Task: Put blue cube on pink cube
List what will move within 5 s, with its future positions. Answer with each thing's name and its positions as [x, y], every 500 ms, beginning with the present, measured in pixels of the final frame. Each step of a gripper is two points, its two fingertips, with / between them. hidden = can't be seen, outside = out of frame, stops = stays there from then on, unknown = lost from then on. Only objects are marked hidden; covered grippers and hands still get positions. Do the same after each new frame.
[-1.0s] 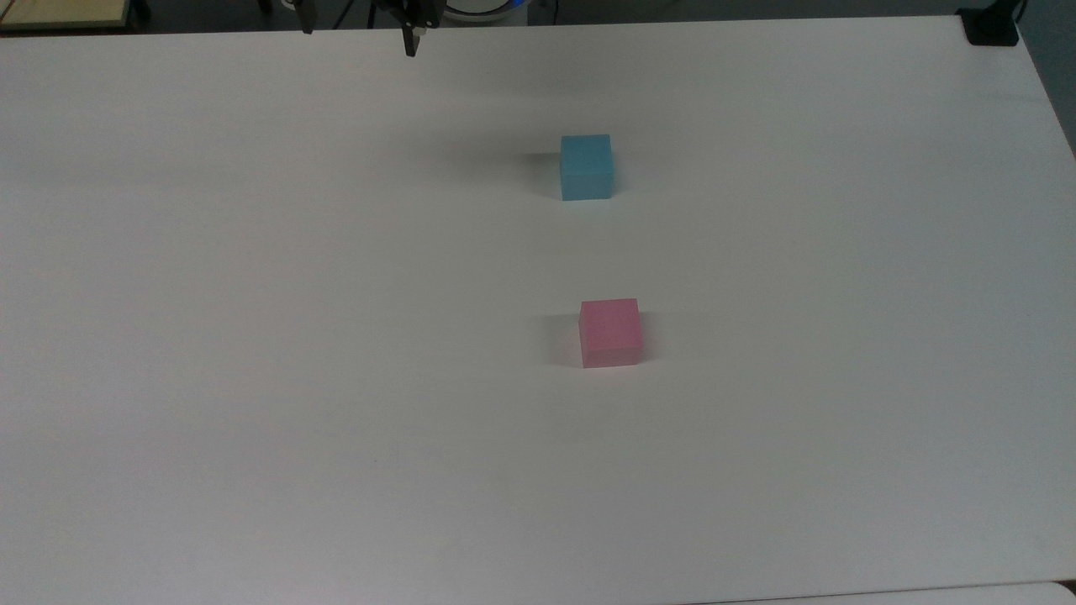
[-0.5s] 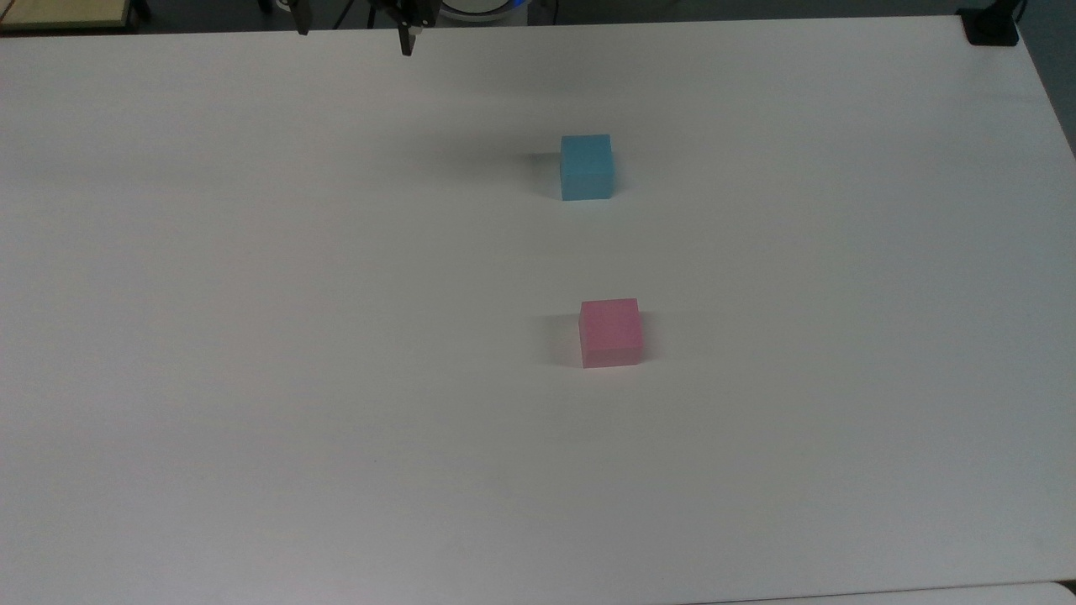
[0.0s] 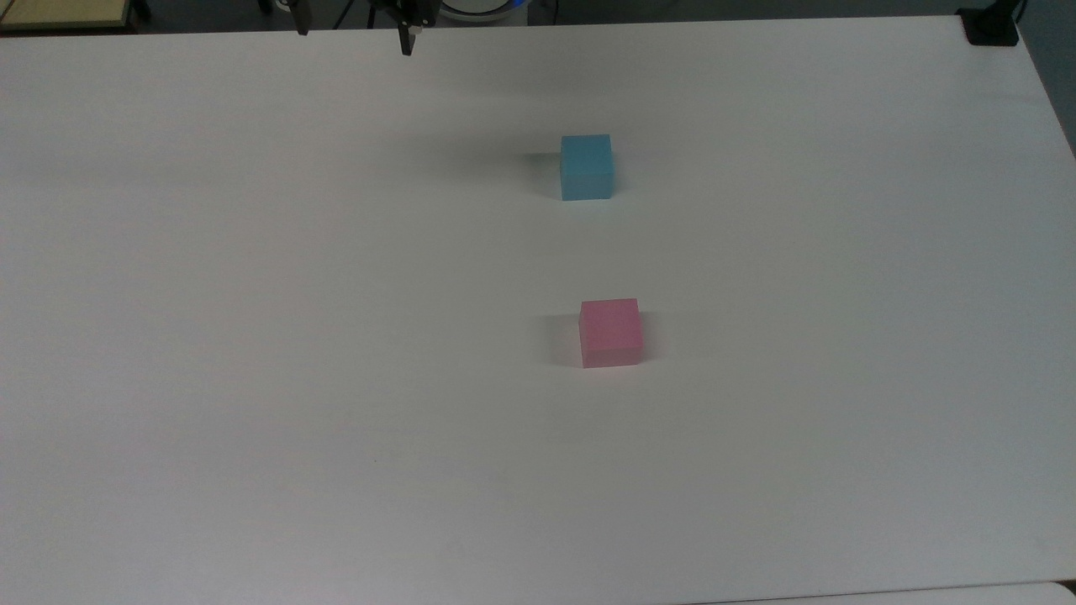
blue cube: [587, 166] [587, 166] [587, 166] [587, 166] [587, 166] [587, 166] [587, 166] [593, 152] [610, 73] [624, 132] [609, 245]
robot gripper: [303, 34]/[407, 54] [324, 40]/[428, 56] [415, 45]/[517, 51] [530, 53]/[623, 48] [534, 123]/[612, 116] [542, 144]/[614, 136] [551, 172]/[617, 167] [563, 157]/[622, 152] [577, 78]/[645, 71] [587, 139]/[659, 131] [572, 247]/[644, 243]

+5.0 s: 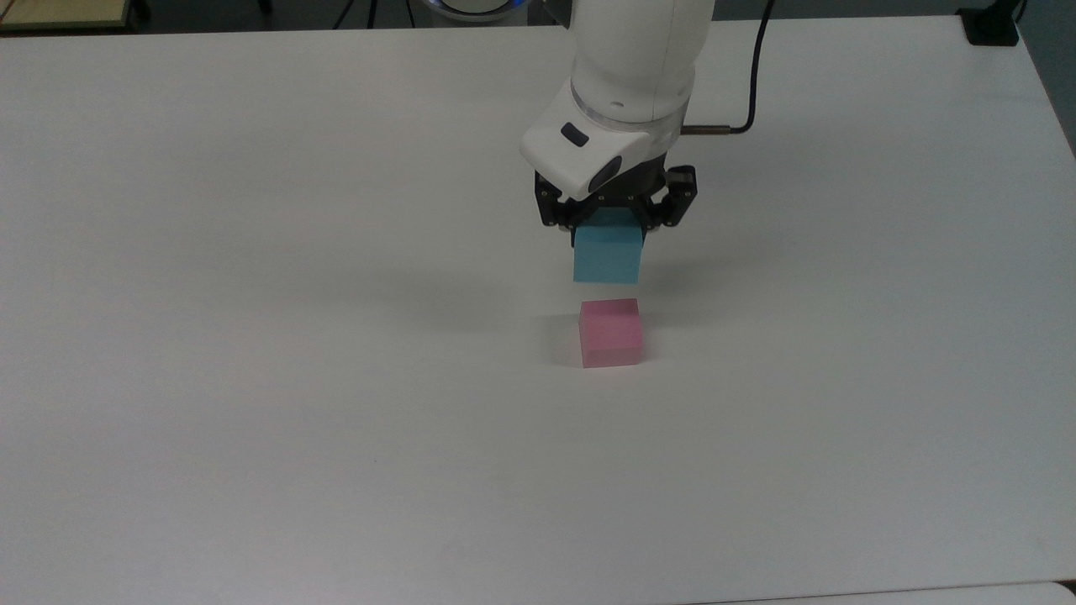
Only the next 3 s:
blue cube: [609, 244] [623, 280] [619, 304] [620, 314] stops
robot gripper: [572, 245]/[644, 242] [588, 281]/[657, 279] [585, 305]/[652, 302] [579, 296]/[654, 296] [552, 211]/[644, 216] [471, 96]/[574, 107] [410, 41]/[516, 51]

